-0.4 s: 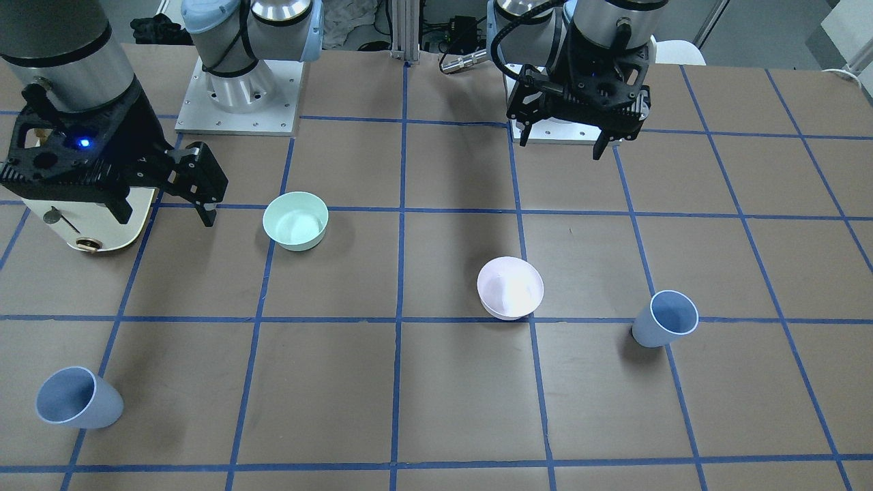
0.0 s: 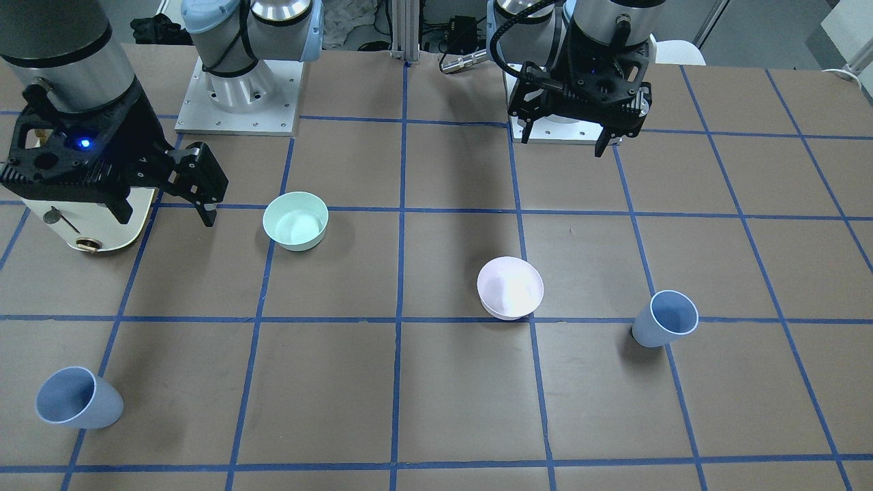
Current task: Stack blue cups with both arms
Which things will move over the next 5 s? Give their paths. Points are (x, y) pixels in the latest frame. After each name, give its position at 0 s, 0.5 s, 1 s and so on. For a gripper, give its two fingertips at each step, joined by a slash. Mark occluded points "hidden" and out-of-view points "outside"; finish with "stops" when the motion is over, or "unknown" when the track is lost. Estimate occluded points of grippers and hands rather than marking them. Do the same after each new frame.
blue cup: (666, 319) (666, 319) (666, 319) (666, 319) (666, 319) (666, 319) (602, 305) (521, 286) (440, 268) (417, 262) (402, 258)
robot's left gripper: (594, 154)/(528, 142) (612, 169)/(545, 159) (659, 256)/(598, 252) (683, 296)/(628, 293) (676, 307)/(625, 305) (658, 310)/(628, 308) (631, 323)/(629, 322) (518, 302)/(515, 301) (413, 250)/(410, 250) (387, 243)/(384, 243) (393, 244)/(377, 240)
robot's right gripper: (210, 221)/(133, 218) (210, 221)/(134, 218) (211, 221)/(135, 218) (212, 221)/(136, 218) (213, 221)/(136, 218) (213, 222)/(136, 220) (183, 243)/(106, 237) (86, 318)/(12, 310) (46, 381)/outside (54, 398)/outside (69, 402)/(8, 401)

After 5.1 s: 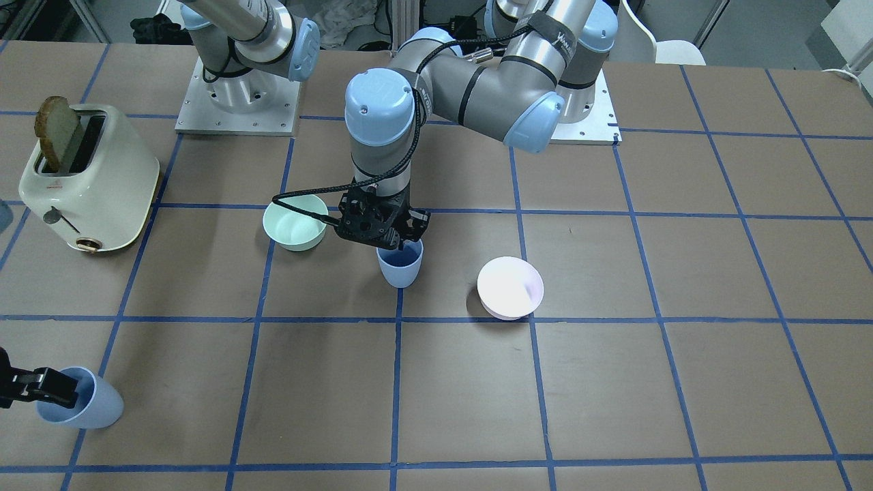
blue cup: (79, 398) (81, 397) (83, 396) (100, 375) (244, 302) (344, 252) (366, 245) (388, 238) (400, 236) stops
robot's left gripper: (396, 245)/(376, 240) (450, 257)/(394, 250) (513, 240)/(449, 237) (565, 160)/(495, 156) (603, 144)/(532, 140) (620, 147)/(549, 144) stops
robot's right gripper: (71, 400)/(11, 400) (77, 395)/(33, 395) (57, 395)/(54, 395) (78, 372)/(75, 372) (225, 294)/(222, 294) (337, 240)/(334, 240) (367, 234)/(365, 234) (375, 234)/(372, 234) (376, 228)/(373, 228) (375, 228)/(372, 228) (382, 231)/(365, 232)

